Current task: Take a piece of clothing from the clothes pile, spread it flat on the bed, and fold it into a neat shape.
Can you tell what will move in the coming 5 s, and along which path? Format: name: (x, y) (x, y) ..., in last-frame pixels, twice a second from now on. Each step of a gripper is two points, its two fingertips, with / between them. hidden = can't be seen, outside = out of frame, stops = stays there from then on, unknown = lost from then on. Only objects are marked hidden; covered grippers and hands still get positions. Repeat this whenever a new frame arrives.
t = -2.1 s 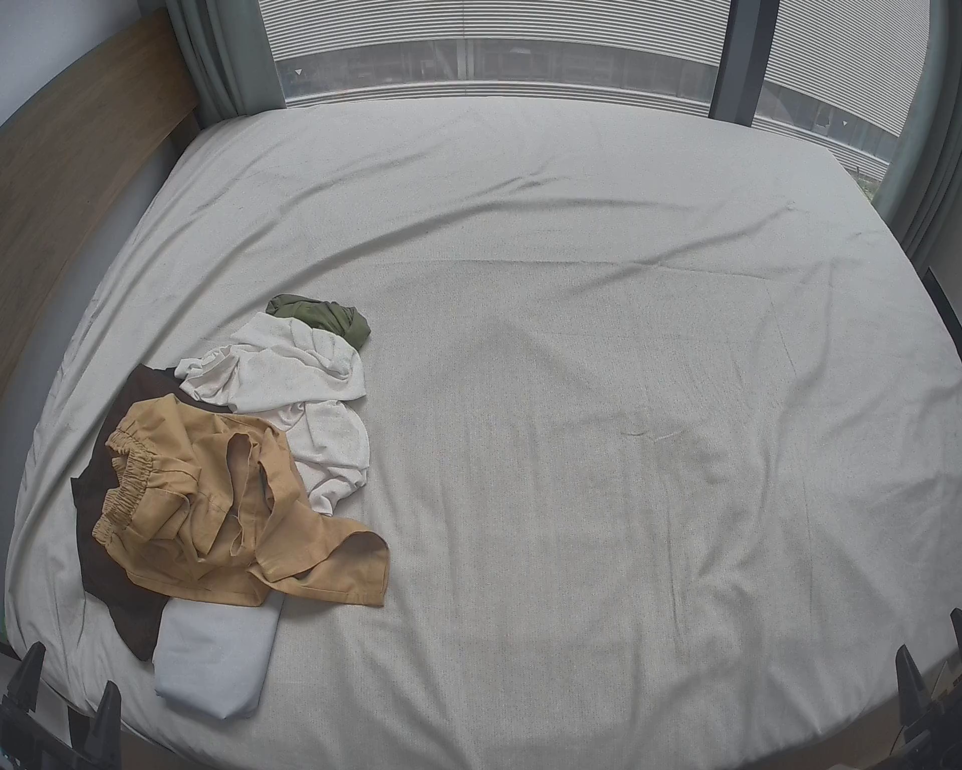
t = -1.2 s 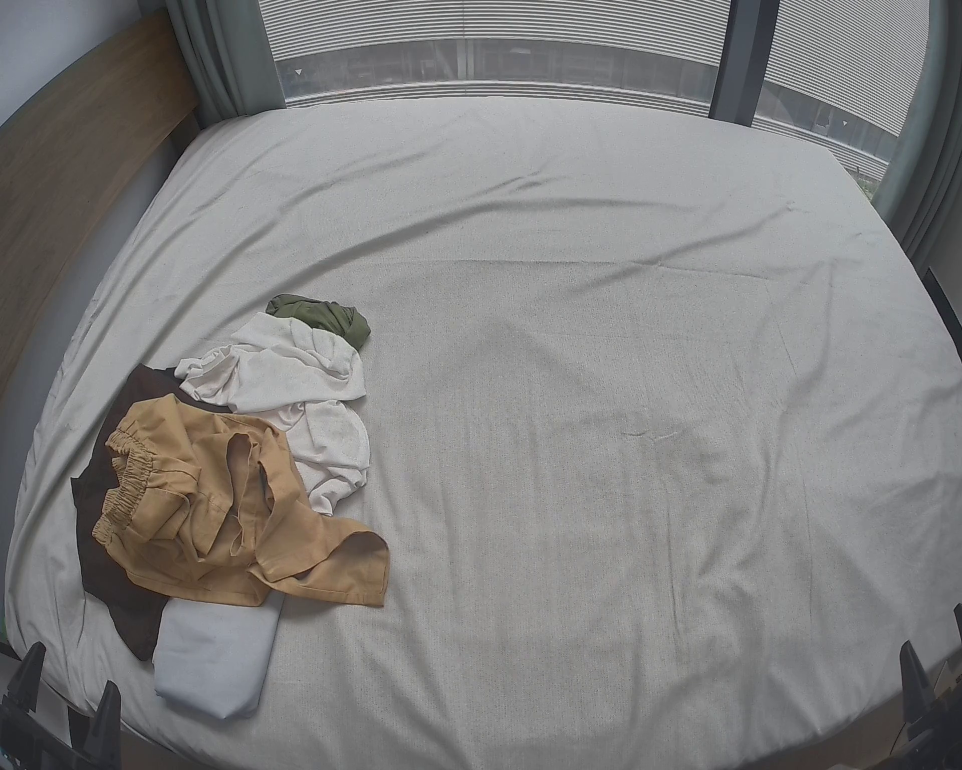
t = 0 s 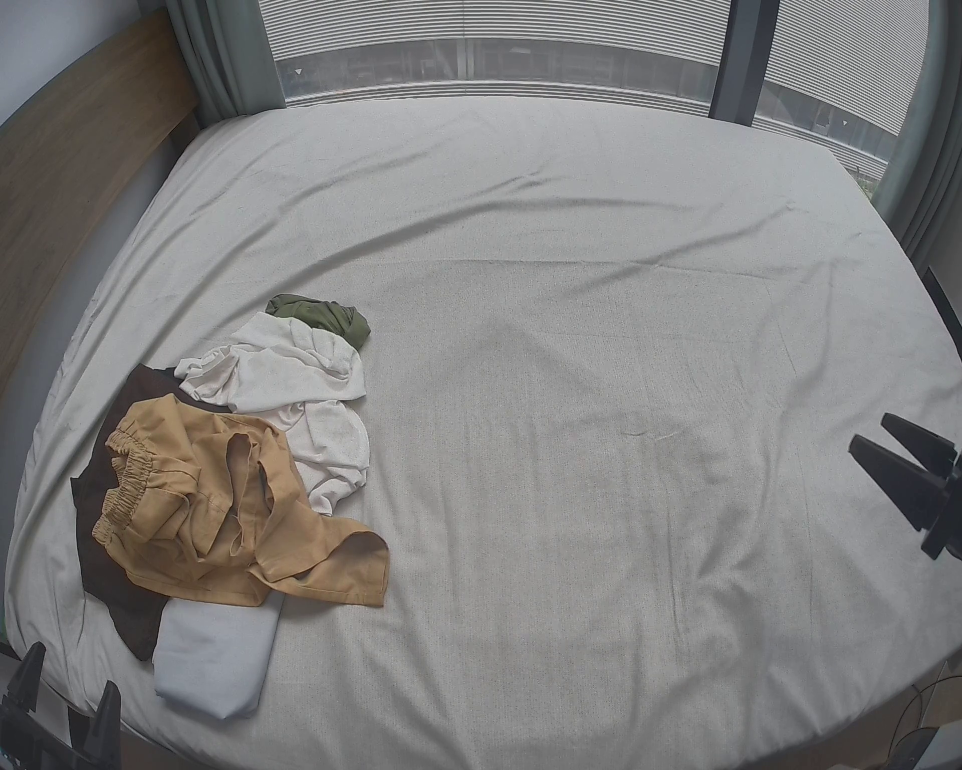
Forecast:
robot's right gripper: (853, 424)/(881, 408) (726, 436)/(770, 421) (599, 464)/(662, 448) (500, 473)/(570, 458) (424, 496)/(496, 483) (373, 533)/(444, 517) (351, 568)/(419, 551) (329, 583)/(396, 567) (318, 586)/(383, 572) (355, 586)/(359, 585) (382, 595)/(387, 594)

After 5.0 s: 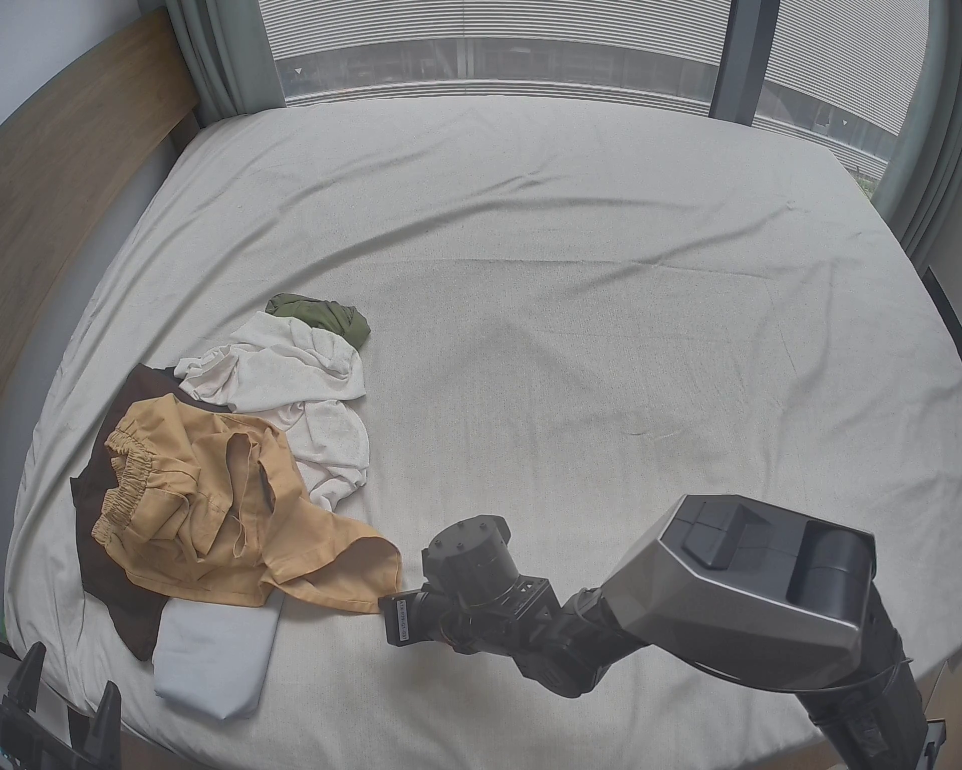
tan drawstring shorts: (230, 513) (242, 516) (264, 525) (292, 535) (331, 552) (371, 568) (416, 586) (449, 596) (477, 605) (501, 612) (506, 614)
robot's right gripper: (382, 595)/(387, 594) (417, 597)/(422, 597) (446, 598)/(451, 597) (489, 604)/(494, 603) (544, 606)/(548, 605) (590, 616)/(594, 615) (646, 622)/(650, 621) (687, 626)/(691, 625) (712, 649)/(715, 648) (726, 640)/(730, 640) (724, 648)/(738, 646)

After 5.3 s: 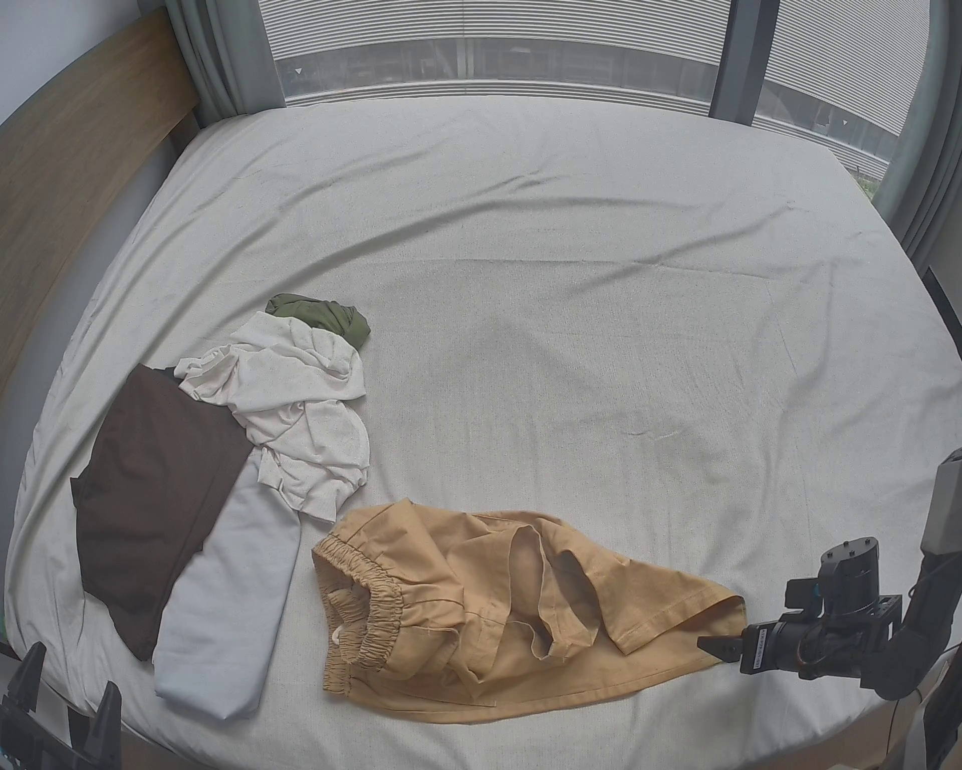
robot's left gripper: (43, 643)/(111, 683) (43, 643)/(111, 683) (43, 643)/(111, 683) (43, 643)/(111, 683) (43, 643)/(111, 683) (44, 644)/(112, 684) (44, 644)/(112, 684) (47, 644)/(118, 690) outside/(3, 579) (152, 480)/(190, 542) (199, 485)/(246, 518)
robot's right gripper: (702, 634)/(758, 625) (666, 602)/(722, 581) (557, 591)/(620, 558) (508, 614)/(571, 575) (471, 648)/(535, 608) (460, 641)/(523, 609) (471, 618)/(506, 603) (500, 614)/(504, 613) (531, 598)/(534, 597) (561, 578)/(563, 577) (587, 575)/(589, 574)

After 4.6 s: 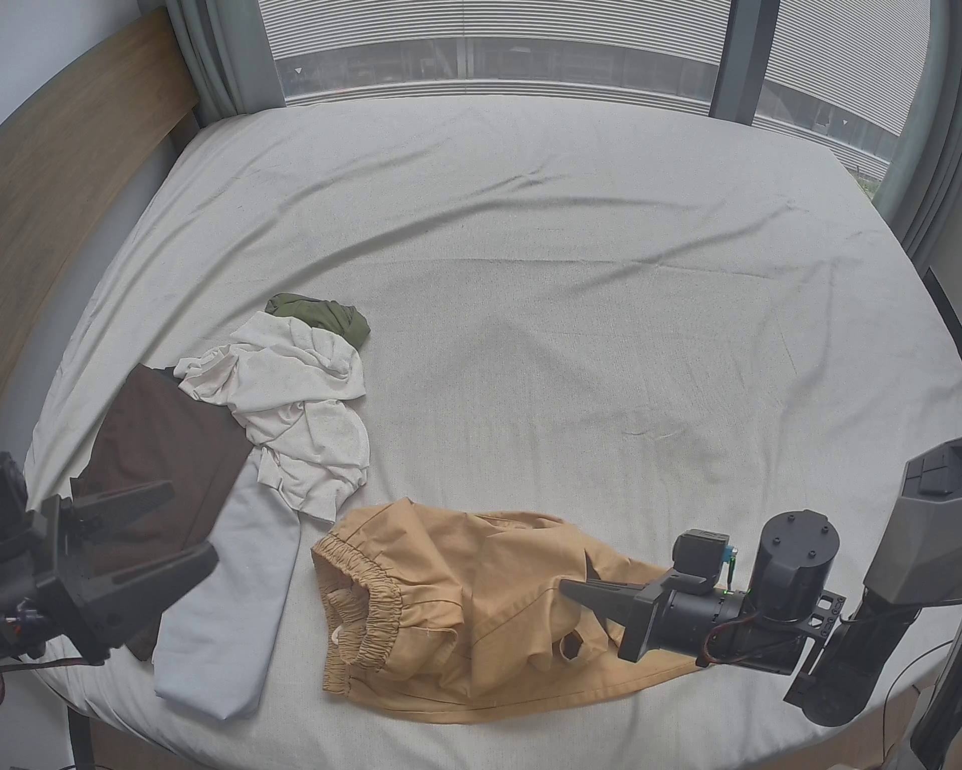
robot's left gripper: (172, 483)/(209, 544) (206, 487)/(255, 521) (229, 534)/(281, 569) (258, 564)/(311, 600) (265, 569)/(319, 606) (267, 571)/(321, 608) (267, 571)/(321, 608) (269, 572)/(323, 610) (320, 595)/(375, 638) (357, 622)/(413, 661) (383, 613)/(438, 651)
robot's right gripper: (566, 579)/(568, 578) (598, 572)/(600, 571) (633, 565)/(635, 564) (630, 570)/(637, 568) (598, 589)/(629, 574) (559, 599)/(592, 576) (535, 618)/(569, 591) (548, 605)/(549, 604) (576, 576)/(578, 575) (595, 557)/(596, 556) (602, 549)/(603, 548)

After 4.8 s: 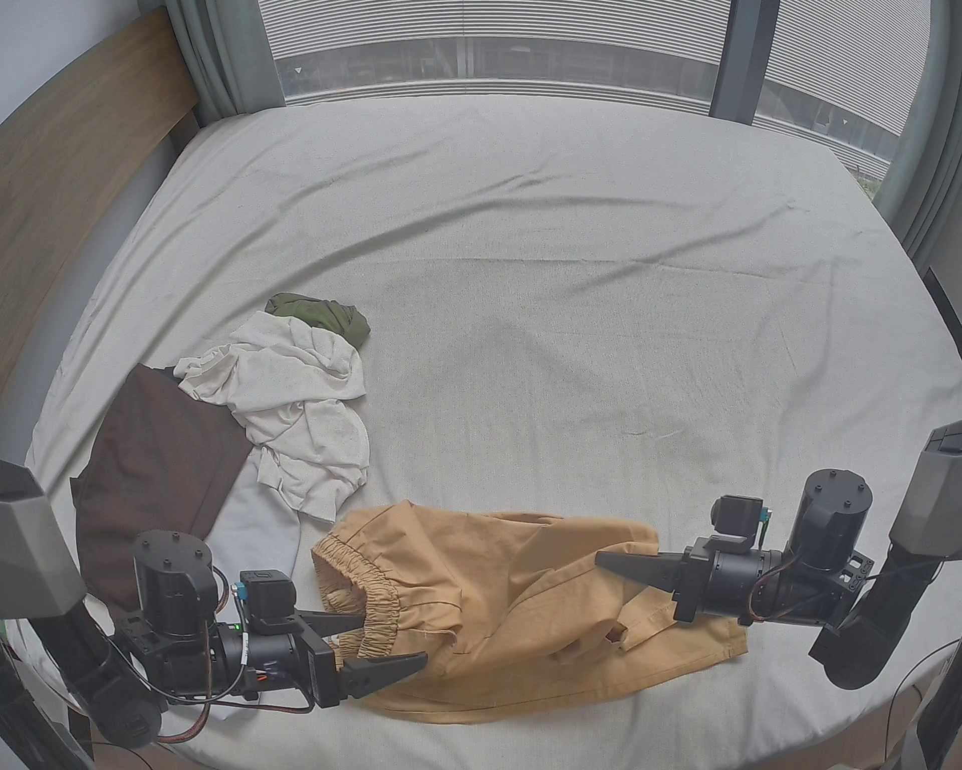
tan drawstring shorts: (516, 611) (516, 611) (516, 611) (516, 611) (521, 607) (528, 595) (532, 579) (535, 566) (538, 556) (539, 546) (540, 538)
robot's left gripper: (370, 616)/(425, 655) (395, 627)/(450, 660) (403, 605)/(460, 632) (428, 613)/(434, 615) (430, 587)/(433, 589) (426, 528)/(430, 530) (416, 480)/(419, 481) (388, 447)/(391, 447) (376, 432)/(379, 433) (368, 425)/(372, 426) (350, 410)/(354, 410)
robot's right gripper: (600, 551)/(601, 550) (602, 547)/(604, 546) (602, 548)/(603, 547) (601, 549)/(602, 548) (612, 534)/(614, 533) (665, 470)/(665, 470) (696, 431)/(697, 431) (717, 403)/(717, 403) (738, 380)/(738, 380) (754, 366)/(754, 366) (767, 355)/(768, 356)

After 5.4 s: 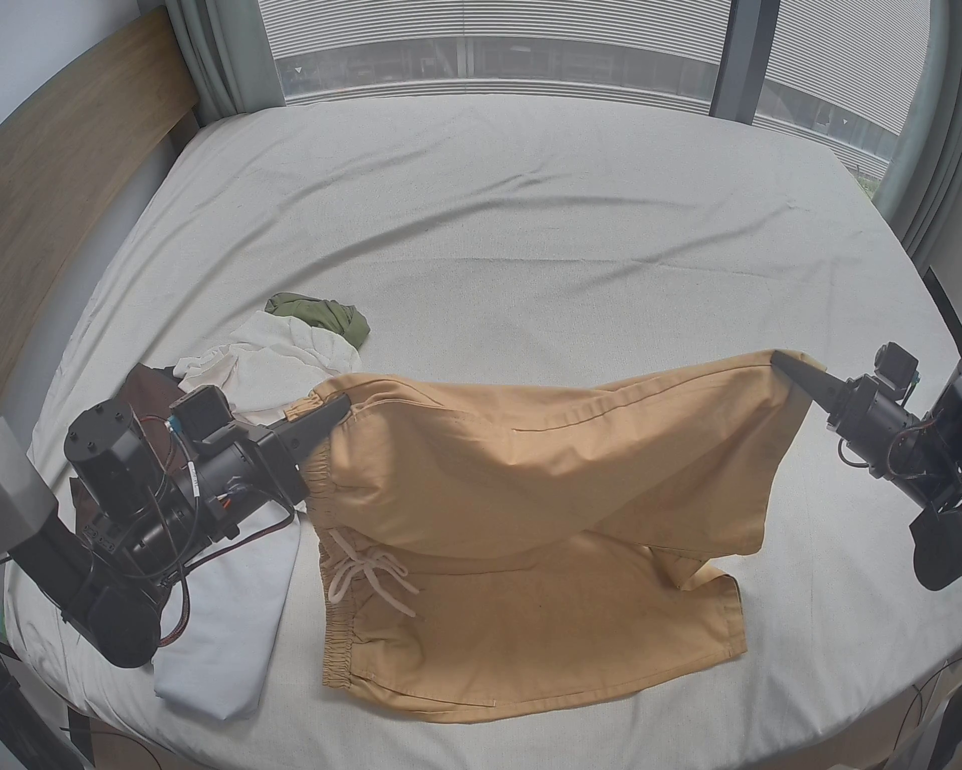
tan drawstring shorts: (541, 531) (543, 521) (544, 514) (544, 508) (544, 502) (543, 499) (541, 498) (539, 491) (531, 491) (520, 503) (519, 508)
robot's left gripper: (341, 398)/(344, 399) (328, 391)/(331, 391) (327, 387)/(330, 387) (317, 362)/(320, 362) (319, 381)/(322, 381) (318, 374)/(321, 374) (332, 355)/(336, 354) (340, 339)/(343, 338) (332, 331)/(335, 330) (309, 346)/(357, 323) (309, 402)/(359, 380)
robot's right gripper: (780, 349)/(781, 350) (791, 345)/(791, 346) (798, 335)/(798, 336) (816, 308)/(816, 309) (807, 318)/(807, 319) (784, 312)/(784, 313) (760, 317)/(760, 318) (741, 296)/(741, 298) (729, 285)/(729, 286) (719, 293)/(727, 317) (735, 340)/(746, 363)

